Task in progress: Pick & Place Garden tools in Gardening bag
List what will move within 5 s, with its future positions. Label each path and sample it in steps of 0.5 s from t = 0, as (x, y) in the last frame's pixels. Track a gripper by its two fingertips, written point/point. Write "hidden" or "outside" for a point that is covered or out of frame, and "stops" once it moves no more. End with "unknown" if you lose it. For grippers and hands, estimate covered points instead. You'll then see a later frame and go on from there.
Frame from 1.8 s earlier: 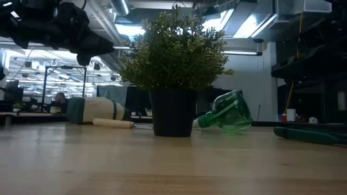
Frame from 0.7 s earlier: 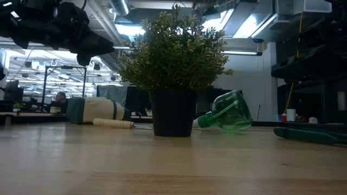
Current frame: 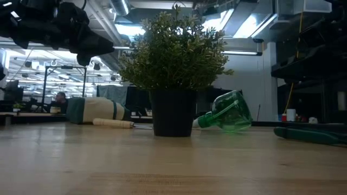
beige and green gardening bag: (98, 111) (98, 111) (98, 111) (98, 111) (98, 111) (98, 111) (98, 111) (98, 111) (98, 111) (94, 111) (121, 106)
robot's left gripper: (114, 49)/(113, 45) (114, 49)/(113, 45) (114, 49)/(113, 45) (114, 52)/(114, 48) (114, 60)/(115, 56) (121, 70)/(123, 68) (108, 73)/(110, 73) (96, 93)/(102, 93) (97, 98)/(102, 99) (95, 104)/(98, 104) (99, 103)/(99, 103)

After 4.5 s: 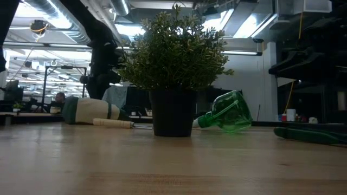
beige and green gardening bag: (94, 111) (121, 106) (147, 102) (179, 96) (185, 100) (184, 101) (179, 102) (179, 102) (178, 103) stops
green spray bottle: (227, 113) (227, 113) (227, 113) (227, 113) (234, 113) (247, 114) (252, 114) stops
robot's left gripper: (95, 104)/(98, 104) (99, 103)/(99, 103) (144, 80)/(144, 80) (168, 73)/(168, 73) (166, 82)/(166, 82) (168, 85)/(168, 85) (164, 92)/(164, 91) (145, 80)/(145, 76) (151, 59)/(152, 57) (160, 66)/(158, 62) (154, 83)/(151, 81)

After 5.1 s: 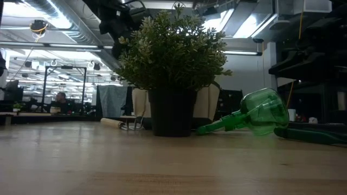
beige and green gardening bag: (176, 104) (171, 102) (167, 101) (171, 102) (175, 105) stops
robot's left gripper: (153, 84)/(150, 82) (155, 83)/(155, 83) (151, 84)/(151, 84) (160, 80)/(160, 80) (162, 79)/(161, 80) (161, 80)/(161, 78) (160, 69)/(162, 63) (165, 68)/(170, 59) (168, 81)/(173, 72) (170, 80)/(173, 76) (173, 77)/(174, 76)

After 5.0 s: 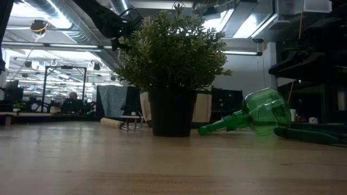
beige and green gardening bag: (176, 106) (177, 105) (173, 106) (175, 106) (174, 107) (174, 107) (174, 107) (174, 107) (171, 105) (165, 103) (159, 101)
robot's left gripper: (173, 77)/(174, 76) (180, 56)/(180, 56) (176, 60)/(176, 60) (178, 55)/(178, 55) (163, 44)/(161, 44) (154, 43)/(153, 42) (164, 59)/(166, 57) (174, 71)/(176, 68) (179, 77)/(180, 75) (181, 74)/(181, 74) (172, 59)/(172, 58)

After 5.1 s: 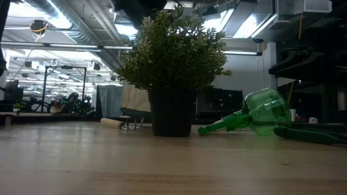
beige and green gardening bag: (158, 101) (158, 103) (159, 103) (160, 102) (160, 102) (161, 103) (164, 104) (168, 104) (172, 105) (176, 106) (179, 106)
robot's left gripper: (168, 58)/(168, 58) (165, 63)/(165, 63) (170, 60)/(170, 60) (170, 59)/(170, 59) (170, 59)/(170, 59) (170, 59)/(170, 59) (173, 58)/(173, 58) (176, 55)/(177, 55) (179, 52)/(179, 52) stops
robot's right gripper: (280, 70)/(271, 68) (280, 70)/(271, 68) (276, 69)/(269, 67) (264, 50)/(263, 50) (264, 47)/(263, 50) (264, 43)/(263, 46) (252, 35)/(252, 43) (218, 51)/(221, 59) (203, 61)/(207, 67) (194, 47)/(197, 54) (193, 44)/(195, 51)

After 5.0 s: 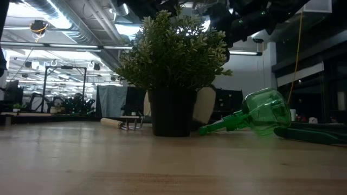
robot's left gripper: (179, 52)/(180, 51) (171, 37)/(172, 34) (157, 42)/(158, 39) (153, 44)/(154, 42) (162, 45)/(163, 42) (164, 49)/(164, 44) (160, 61)/(159, 55) (159, 71)/(159, 68) (159, 72)/(160, 71) (167, 71)/(168, 72) (160, 48)/(161, 48)
robot's right gripper: (193, 44)/(195, 51) (192, 42)/(194, 50) (196, 73)/(200, 78) (183, 66)/(186, 72) (176, 45)/(177, 53) (175, 44)/(176, 53) (178, 52)/(179, 61) (184, 67)/(187, 75) (187, 74)/(191, 79) (187, 73)/(190, 78) (191, 54)/(194, 60)

